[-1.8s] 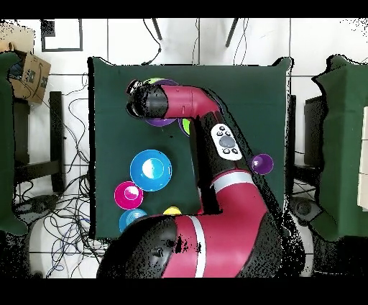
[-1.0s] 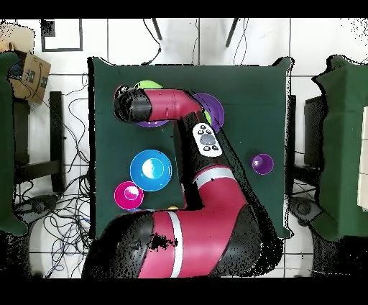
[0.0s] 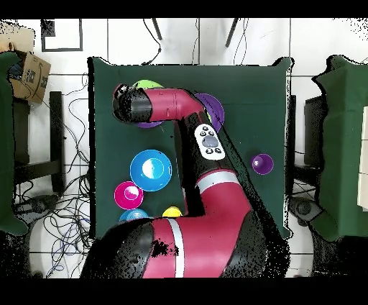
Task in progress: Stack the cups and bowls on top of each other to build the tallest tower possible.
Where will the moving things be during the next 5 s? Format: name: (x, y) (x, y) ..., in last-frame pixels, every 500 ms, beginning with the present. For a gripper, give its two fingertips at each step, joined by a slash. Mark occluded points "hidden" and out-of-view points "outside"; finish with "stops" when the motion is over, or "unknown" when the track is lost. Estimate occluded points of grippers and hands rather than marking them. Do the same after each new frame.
shallow purple bowl: (149, 106) (148, 112) (153, 120) (153, 122) (183, 121) (219, 126) (231, 134) (218, 134) (197, 131) (179, 124) (182, 125)
gripper: (131, 92)/(134, 94) (131, 93)/(134, 95) (135, 102)/(139, 104) (136, 101)/(140, 104) (153, 100)/(156, 103) (206, 102)/(209, 105) (221, 114)/(224, 117) (208, 115)/(211, 118) (183, 114)/(186, 116) (158, 108)/(162, 110) (161, 108)/(164, 110)

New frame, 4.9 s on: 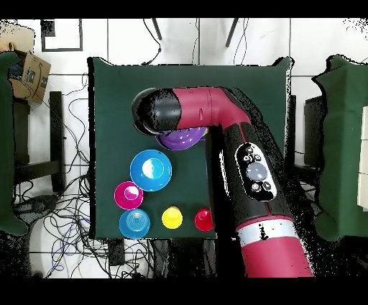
shallow purple bowl: (181, 124) (187, 127) (193, 124) (193, 123) (192, 125) (195, 119) (201, 122) stops
shallow green bowl: hidden hidden hidden (191, 118) (190, 120) (194, 117) (198, 120) stops
gripper: (161, 108)/(164, 110) (168, 110)/(172, 112) (176, 106)/(179, 108) (177, 105)/(180, 107) (175, 108)/(178, 110) (171, 106)/(182, 113) stops

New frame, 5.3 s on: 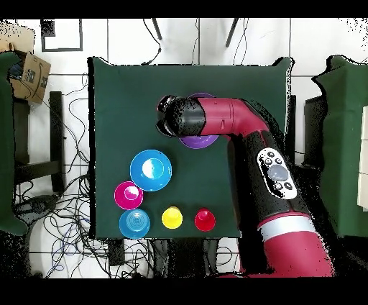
gripper: (173, 105)/(183, 112) (173, 105)/(183, 112) (173, 104)/(183, 111) (181, 100)/(191, 108) (185, 101)/(196, 109) (171, 102)/(183, 111) (136, 108)/(149, 117) (110, 114)/(123, 121) (101, 130)/(114, 135) (123, 146)/(134, 151) (157, 161)/(167, 166)

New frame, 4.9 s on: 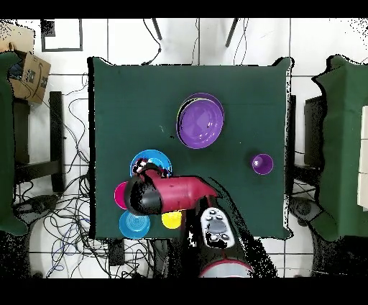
large blue bowl: (151, 170) (151, 170) (145, 168) (139, 166) (139, 165) (139, 165) (139, 165) (139, 165) (139, 165) (139, 165) (146, 170)
gripper: (148, 158)/(158, 163) (177, 166)/(186, 172) (172, 170)/(181, 175) (163, 171)/(172, 175) (166, 165)/(175, 169) (175, 155)/(184, 160) (175, 153)/(185, 158) (159, 153)/(170, 159) (132, 161)/(143, 166) (132, 171)/(143, 175) (146, 173)/(155, 177)

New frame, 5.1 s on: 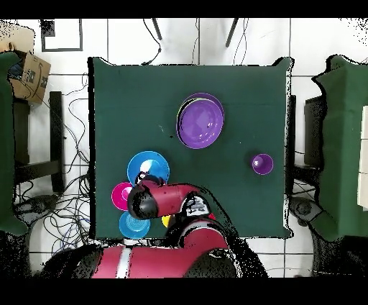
large blue bowl: (148, 172) (155, 173) stops
gripper: (149, 171)/(159, 176) (163, 161)/(172, 167) (162, 155)/(172, 160) (159, 151)/(169, 156) (154, 155)/(165, 161) (160, 169)/(171, 174) (171, 177)/(181, 182) (183, 182)/(193, 187) (180, 182)/(190, 187) (175, 177)/(185, 182) (172, 172)/(182, 178)

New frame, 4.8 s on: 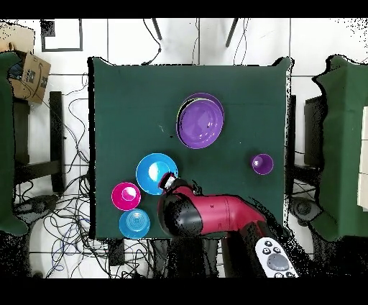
gripper: (173, 173)/(184, 178) (168, 174)/(178, 180) (167, 180)/(177, 185) (169, 179)/(179, 183) (169, 178)/(179, 182) (171, 176)/(181, 181) (177, 179)/(177, 179) (177, 178)/(177, 178) (176, 179)/(177, 179) (171, 177)/(181, 181) (171, 177)/(181, 181)

